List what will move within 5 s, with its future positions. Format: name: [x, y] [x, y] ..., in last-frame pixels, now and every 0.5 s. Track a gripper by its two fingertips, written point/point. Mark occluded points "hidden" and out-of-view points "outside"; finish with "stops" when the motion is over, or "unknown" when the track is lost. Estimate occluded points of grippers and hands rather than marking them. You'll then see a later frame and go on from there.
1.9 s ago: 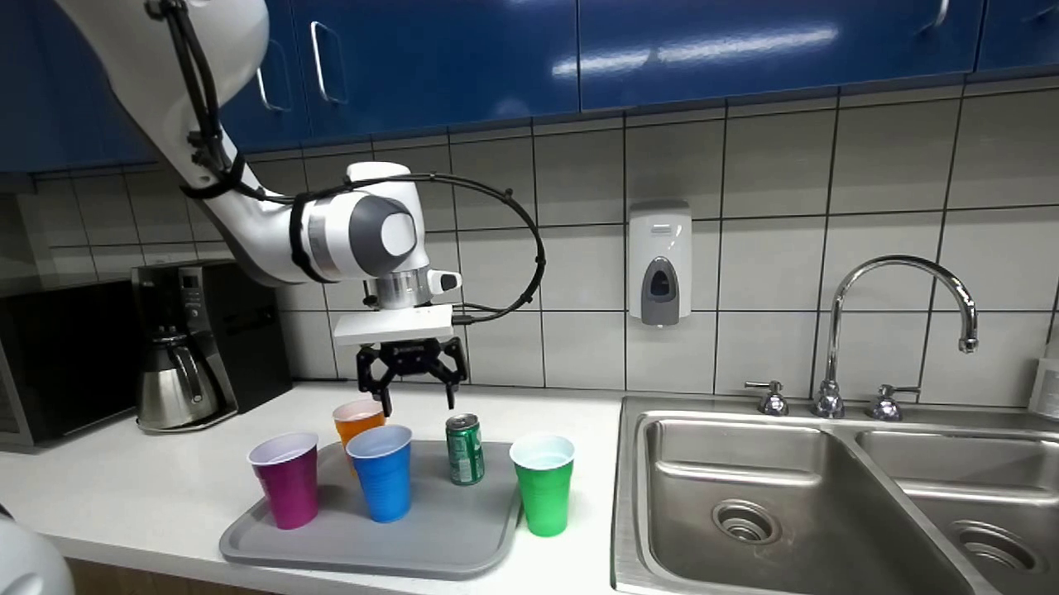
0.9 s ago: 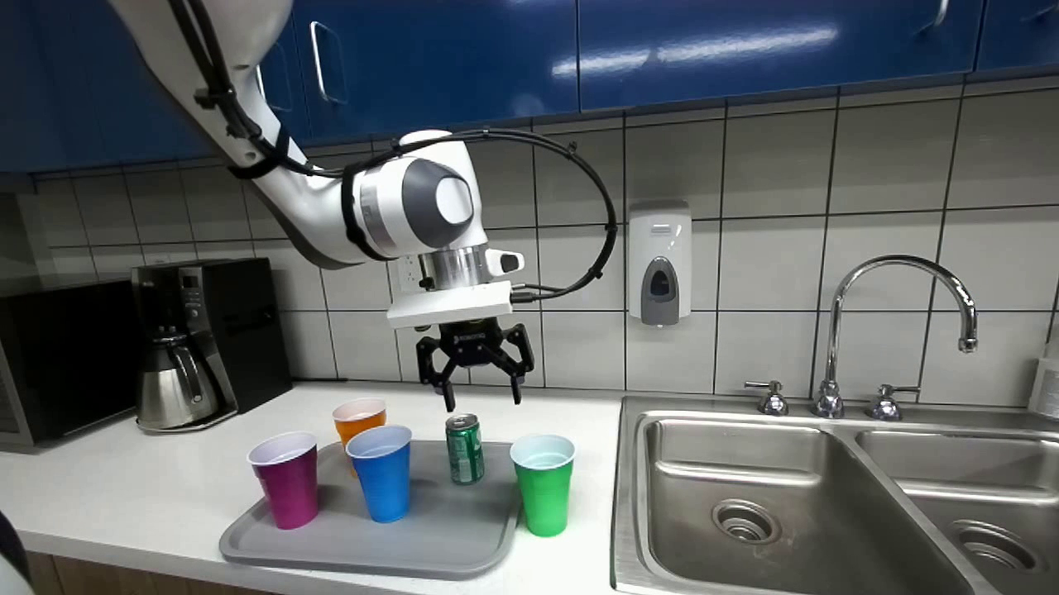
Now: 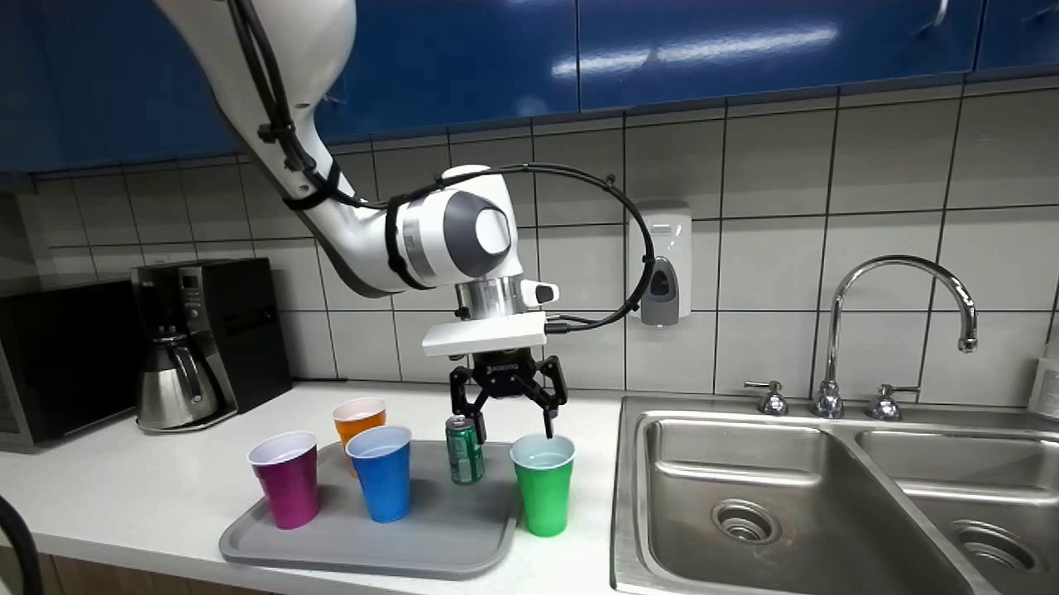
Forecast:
green plastic cup: [544, 484] [544, 484] [544, 484] [544, 484] [544, 484] [544, 484] [544, 483] [543, 481] [526, 464] [508, 447] [487, 442]
gripper: [549, 435]/[486, 443] [541, 454]/[480, 460] [523, 460]/[465, 467] [523, 461]/[465, 467] [533, 463]/[475, 468] [536, 463]/[480, 468] [524, 470]/[500, 472] [521, 467]/[519, 468] [525, 431]/[523, 431] [503, 416]/[501, 416] [458, 434]/[455, 434]

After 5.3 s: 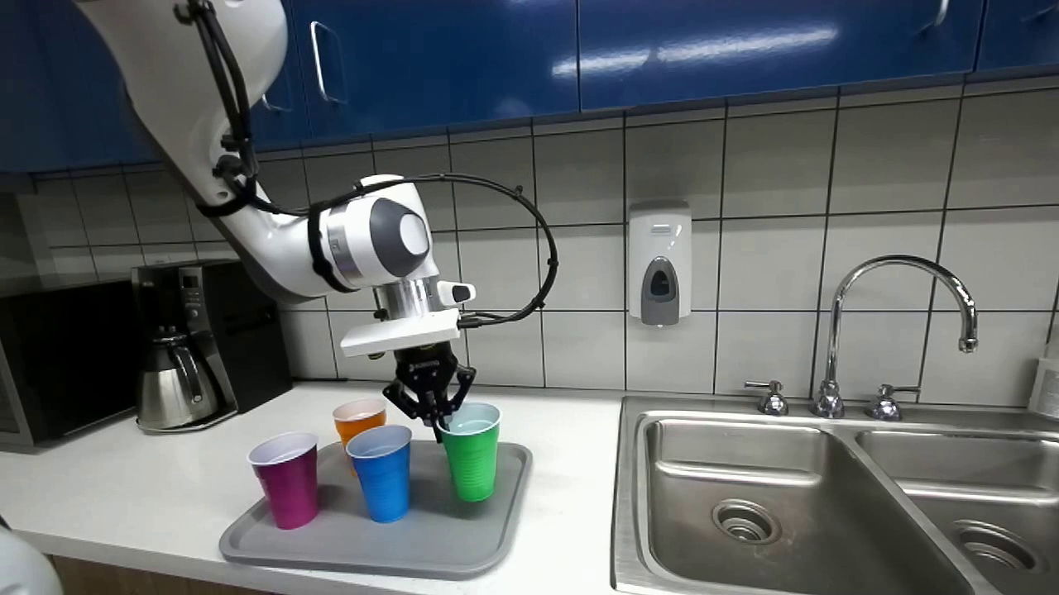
green plastic cup: [472, 450] [468, 460] [468, 463] [471, 467] [475, 473] [473, 481] [470, 489] stops
gripper: [446, 440]/[444, 440] [443, 450]/[440, 450] [443, 453]/[441, 453] [446, 457]/[444, 458] [450, 463]/[447, 464] [454, 466]/[445, 469] [472, 455]/[428, 472] [479, 445]/[419, 469] [483, 424]/[423, 448] [477, 393]/[417, 418] [453, 375]/[388, 401]

